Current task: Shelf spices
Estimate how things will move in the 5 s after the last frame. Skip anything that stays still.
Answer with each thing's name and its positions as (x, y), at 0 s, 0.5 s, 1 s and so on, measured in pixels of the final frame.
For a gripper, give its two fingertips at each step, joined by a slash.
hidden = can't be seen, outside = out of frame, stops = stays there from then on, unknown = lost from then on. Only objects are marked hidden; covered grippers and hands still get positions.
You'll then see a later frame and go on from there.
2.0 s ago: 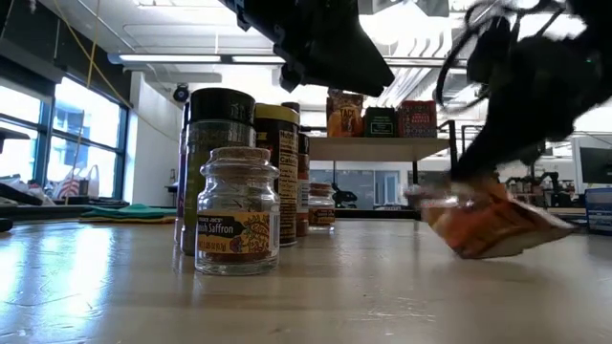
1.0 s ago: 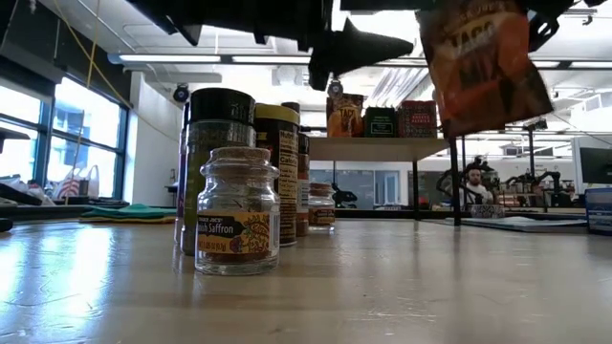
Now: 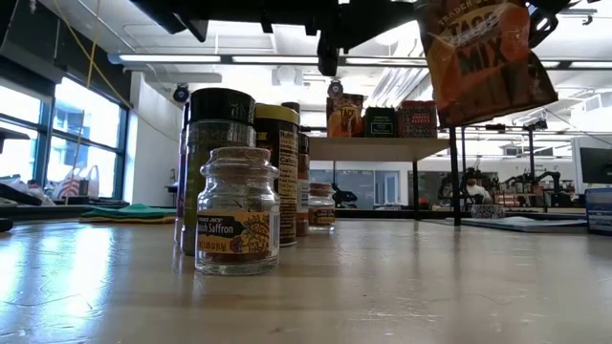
orange taco mix packet: (486, 52) (480, 39) (474, 27) (434, 30) (387, 37) (349, 48) (347, 79) (346, 109) (348, 106) stops
robot's left gripper: (425, 7)/outside outside outside outside outside (340, 22)/(340, 22) (345, 83)/(345, 83) (339, 86)/(341, 88) (341, 82)/(343, 85) (348, 73)/(349, 74) (349, 73)/(349, 73)
robot's right gripper: outside outside outside outside outside outside outside outside (401, 1)/(400, 11) (381, 25)/(383, 30) (374, 19)/(374, 19)

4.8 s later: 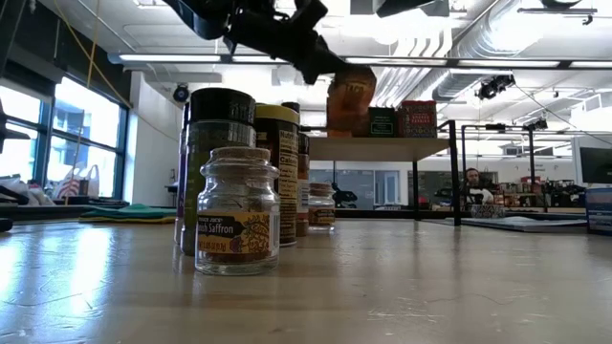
robot's left gripper: (350, 67)/(350, 67) (347, 76)/(347, 76) (346, 80)/(346, 80) (346, 80)/(346, 80) (346, 80)/(346, 80) (332, 73)/(336, 79) (329, 77)/(334, 83) (327, 94)/(331, 96) (327, 94)/(331, 96) (326, 95)/(331, 98) (325, 88)/(330, 90)
robot's right gripper: (377, 16)/(378, 16) (361, 53)/(359, 54) (354, 85)/(353, 85) (355, 79)/(352, 76) (350, 93)/(349, 91) (353, 92)/(353, 92) (353, 91)/(353, 91) (353, 94)/(353, 94) (352, 93)/(350, 90) (352, 87)/(350, 83) (361, 51)/(360, 48)

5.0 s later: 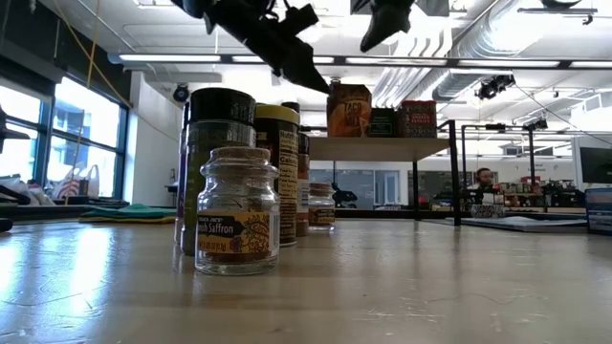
robot's left gripper: (325, 88)/(330, 90) (303, 67)/(307, 68) (270, 29)/(272, 22) (220, 15)/(222, 4) (252, 89)/(263, 77) (272, 140)/(278, 136) (219, 133)/(223, 130) (236, 110)/(239, 103) (246, 139)/(255, 135) (243, 134)/(253, 134) (242, 152)/(254, 150)
robot's right gripper: (361, 51)/(360, 48) (378, 58)/(377, 58) (351, 50)/(349, 52) (314, 53)/(314, 60) (316, 14)/(319, 28) (327, 29)/(330, 42) (338, 38)/(340, 52) stops

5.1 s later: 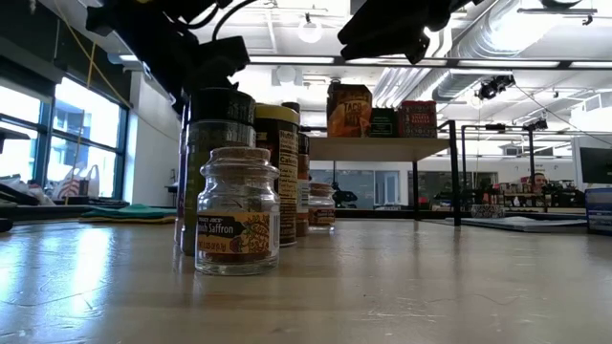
white spice shaker: hidden hidden (244, 88) (245, 89) (246, 95) (247, 104) (248, 111) (249, 112) stops
robot's left gripper: (242, 151)/(253, 149) (241, 151)/(249, 149) (242, 94)/(250, 85) (254, 61)/(265, 56) (245, 88)/(258, 83) (245, 91)/(258, 87) (250, 100)/(263, 97) (249, 98)/(261, 98) (249, 99)/(262, 99) (245, 90)/(258, 89) (239, 46)/(251, 38)
robot's right gripper: (339, 41)/(341, 55) (340, 41)/(341, 55) (349, 30)/(349, 44) (352, 26)/(352, 40) stops

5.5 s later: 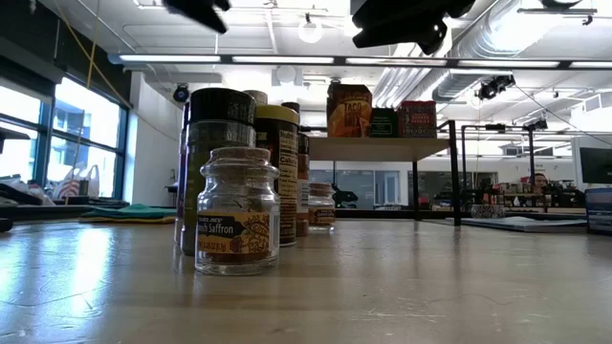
spice bottle with purple label: (199, 174) (199, 174) (199, 174) (198, 174) (188, 154) (216, 106) (241, 95) (241, 108) (242, 111) stops
robot's left gripper: (229, 31)/(232, 11) (205, 68)/(207, 30) (223, 113)/(237, 84) (212, 133)/(225, 114) (213, 135)/(220, 123) (225, 57)/(233, 44) (252, 73)/(261, 69) (244, 90)/(254, 87) stops

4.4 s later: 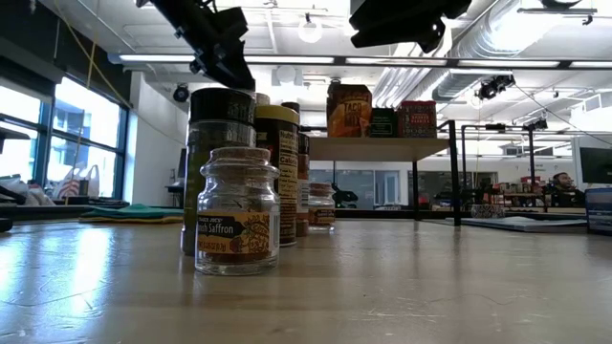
robot's left gripper: (245, 91)/(254, 88) (245, 90)/(254, 87) (239, 91)/(249, 90) (226, 69)/(235, 65) (212, 33)/(213, 16) (243, 82)/(252, 68) (234, 123)/(239, 120) (243, 98)/(249, 88) (250, 121)/(250, 121) (239, 118)/(239, 117) (239, 136)/(239, 136)

